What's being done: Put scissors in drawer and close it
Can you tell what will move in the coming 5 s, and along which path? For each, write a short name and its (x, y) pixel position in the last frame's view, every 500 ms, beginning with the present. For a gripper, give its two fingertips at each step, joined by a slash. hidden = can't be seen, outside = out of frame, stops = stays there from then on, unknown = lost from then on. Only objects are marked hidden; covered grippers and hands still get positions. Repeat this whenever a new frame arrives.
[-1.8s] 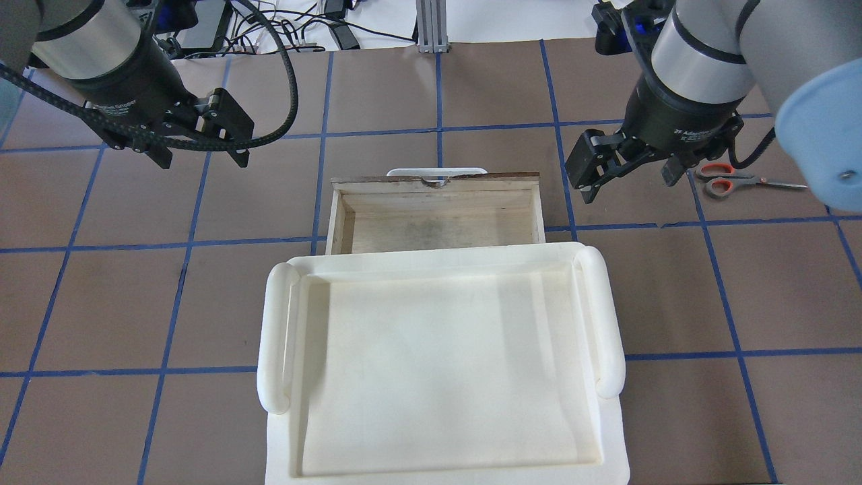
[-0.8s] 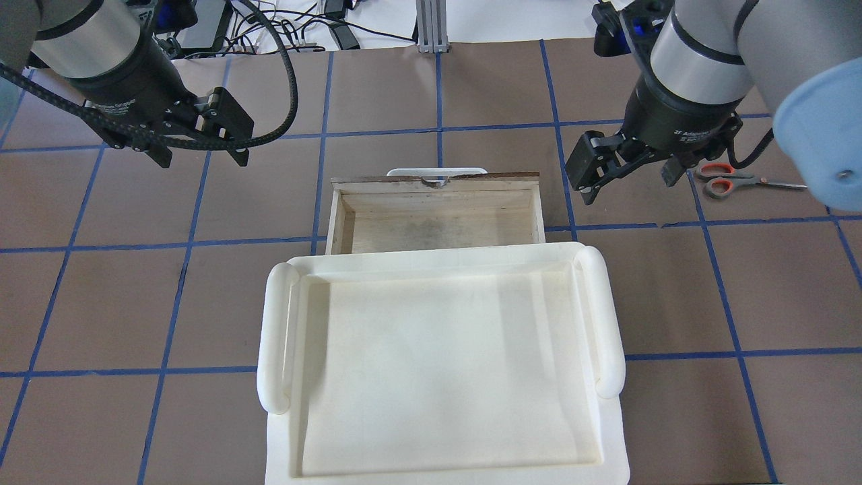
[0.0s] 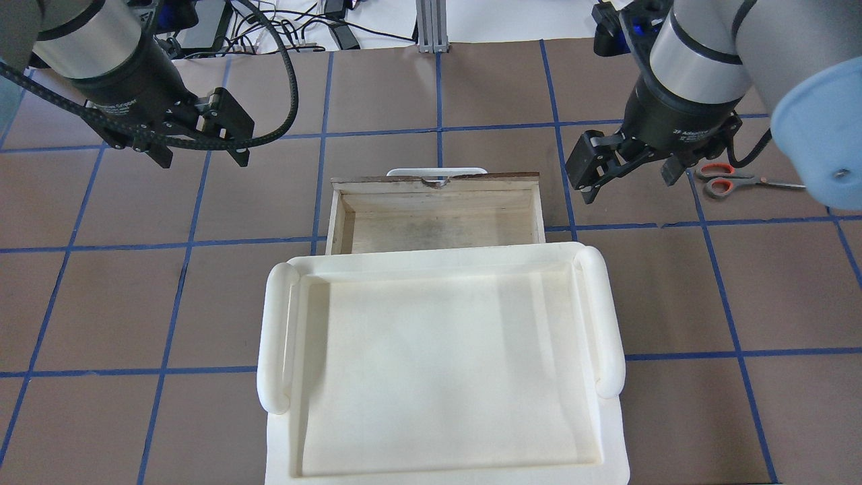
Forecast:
right gripper: (589, 203)/(669, 186) (602, 200)/(678, 180) (668, 192)/(721, 171) (740, 185)/(768, 162) (765, 181)/(783, 172) (772, 186)/(786, 175) (760, 188)/(774, 169) (754, 194)/(755, 164) (751, 198)/(743, 162) stops

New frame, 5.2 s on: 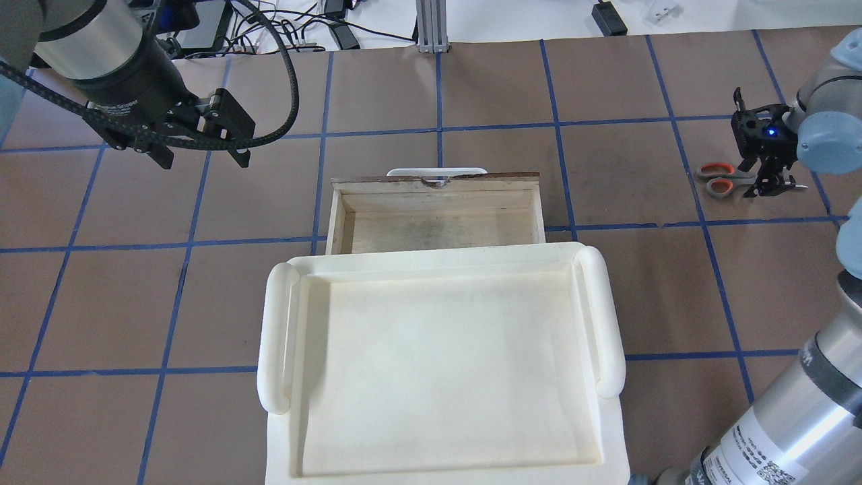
orange and grey scissors: (748, 181) (748, 183) (750, 183) (763, 166) (768, 141) (753, 121) (684, 118) (595, 137) (531, 165) (472, 193) (446, 213)
right gripper: (746, 195)/(742, 170) (745, 192)/(744, 177) (748, 189)/(747, 178) (762, 172)/(761, 162) (767, 148)/(767, 137) (752, 130)/(752, 119) (683, 129)/(684, 117) (595, 148)/(597, 136) (533, 177)/(534, 165) (476, 203)/(476, 191) (446, 224)/(446, 212)

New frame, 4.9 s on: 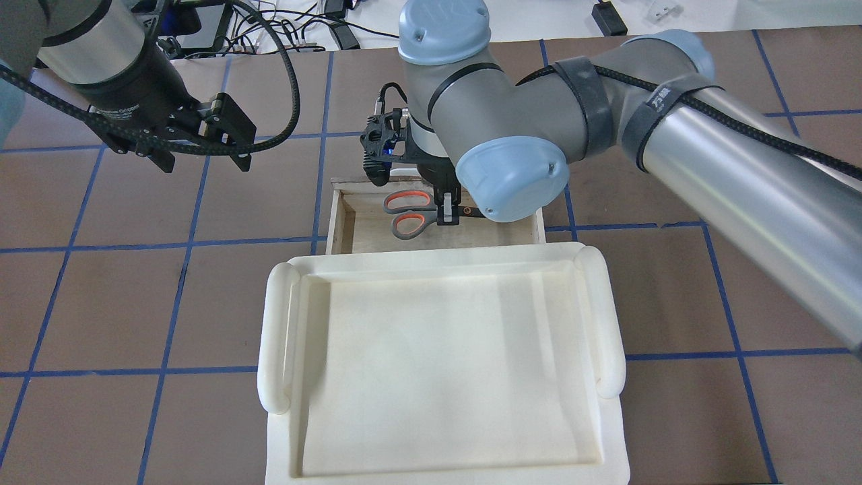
orange and grey scissors: (447, 213) (440, 218) (430, 226) (431, 236) stops
left gripper: (168, 172)/(246, 171) (168, 172)/(246, 171) (168, 172)/(246, 171) (168, 172)/(246, 171) (171, 172)/(246, 173) (174, 154)/(249, 154) (207, 122)/(278, 124) (269, 96)/(334, 101) (312, 91)/(372, 97) (348, 113)/(405, 117) (365, 138)/(419, 139)
right gripper: (447, 224)/(447, 212) (440, 229)/(440, 216) (429, 237)/(429, 225) (427, 243)/(427, 223) (428, 249)/(427, 219) (480, 212)/(483, 181) (555, 182)/(577, 151) (592, 171)/(651, 132) (590, 166)/(665, 148) (587, 158)/(669, 157) (589, 154)/(674, 154)

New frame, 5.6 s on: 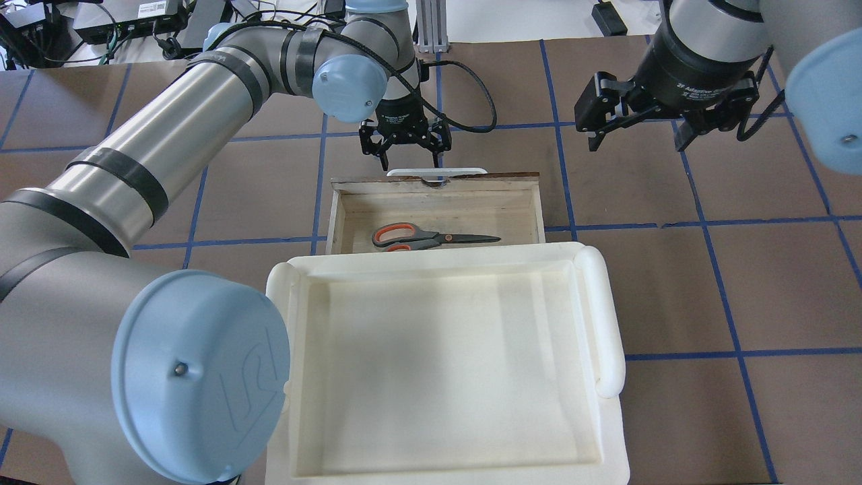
orange and grey scissors: (432, 240) (432, 240) (432, 240) (431, 249) (430, 257) hidden hidden hidden hidden hidden hidden
wooden drawer with white handle: (436, 218) (436, 218) (436, 219) (434, 227) (432, 236) (431, 246) (431, 259) (432, 274) (434, 284) hidden hidden
left gripper: (385, 170)/(438, 166) (379, 175)/(432, 170) (375, 177)/(429, 172) (371, 186)/(426, 178) (366, 195)/(421, 186) (364, 206)/(420, 197) (362, 218)/(420, 210) (360, 234)/(419, 227) (360, 246)/(420, 240) (358, 254)/(419, 249) (357, 256)/(419, 252)

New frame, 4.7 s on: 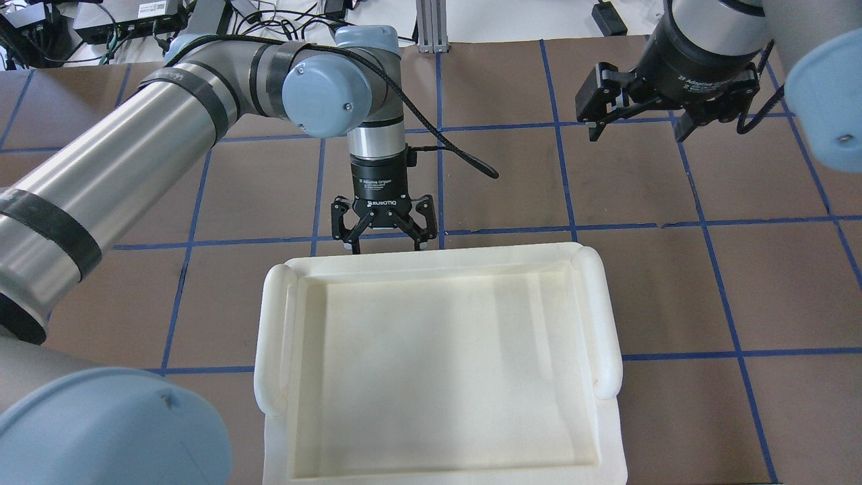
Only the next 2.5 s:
left gripper: (357, 256)/(419, 252) (356, 257)/(418, 253) (346, 237)/(408, 235) (300, 179)/(366, 177) (234, 126)/(304, 119) (208, 125)/(281, 116)

